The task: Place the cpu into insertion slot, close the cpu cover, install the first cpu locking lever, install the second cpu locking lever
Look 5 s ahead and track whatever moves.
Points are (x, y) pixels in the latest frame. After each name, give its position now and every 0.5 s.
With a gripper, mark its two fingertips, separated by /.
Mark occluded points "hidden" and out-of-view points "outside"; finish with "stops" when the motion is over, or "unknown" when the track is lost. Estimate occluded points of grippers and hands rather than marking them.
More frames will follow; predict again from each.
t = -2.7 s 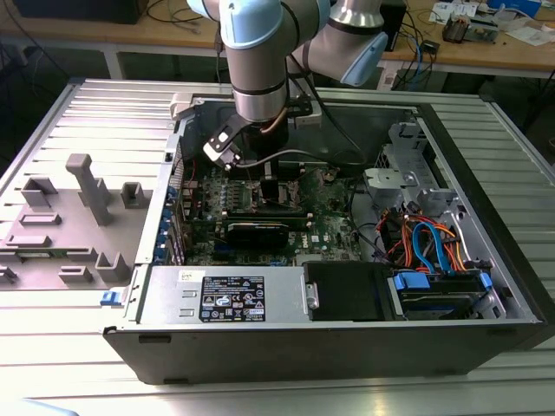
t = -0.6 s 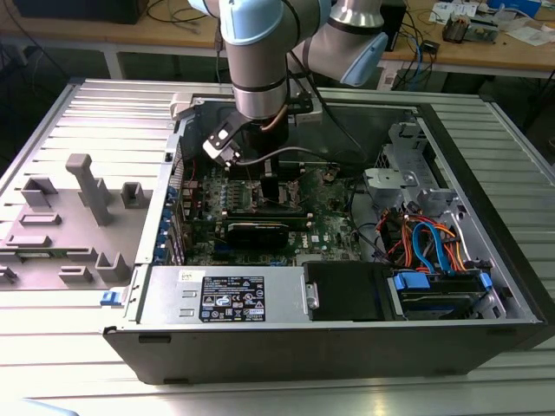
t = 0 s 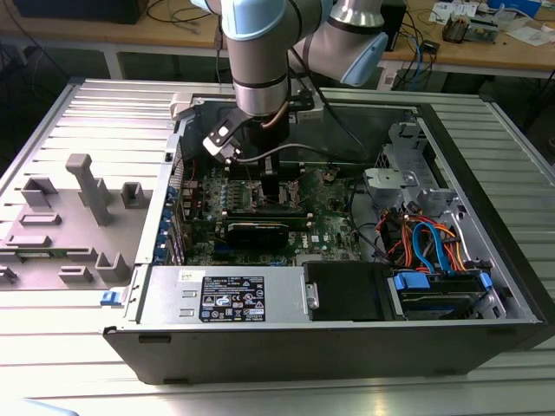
gripper: (273, 202)/(271, 183) (273, 202)/(271, 183) (273, 202)/(272, 183) (273, 203)/(272, 183) (274, 203)/(272, 183) (274, 203)/(272, 183) (273, 197)/(273, 191) stops

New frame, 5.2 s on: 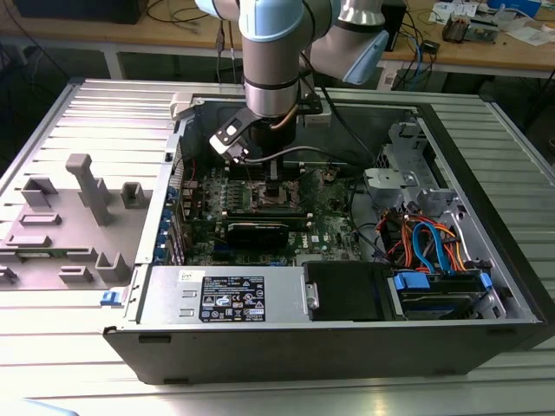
gripper: (272, 196)/(272, 195) (273, 195)/(273, 195) (273, 191)/(273, 191) (273, 186)/(273, 186) stops

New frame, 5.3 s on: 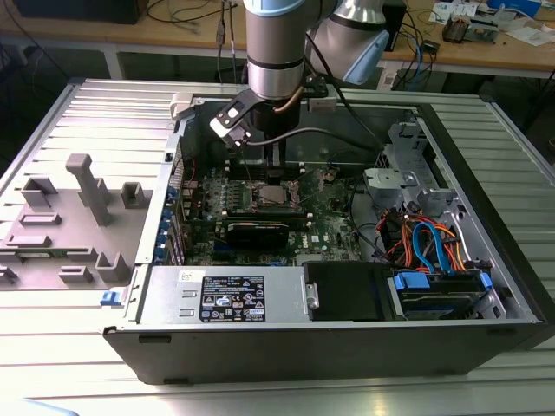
gripper: (274, 184)/(273, 184) (274, 182)/(274, 182) (274, 178)/(274, 178) (274, 176)/(274, 176) (275, 171)/(275, 171) (276, 171)/(276, 171) (281, 171)/(281, 171) (288, 171)/(288, 171) (297, 171)/(297, 171) (305, 172)/(305, 171) (311, 172)/(311, 172)

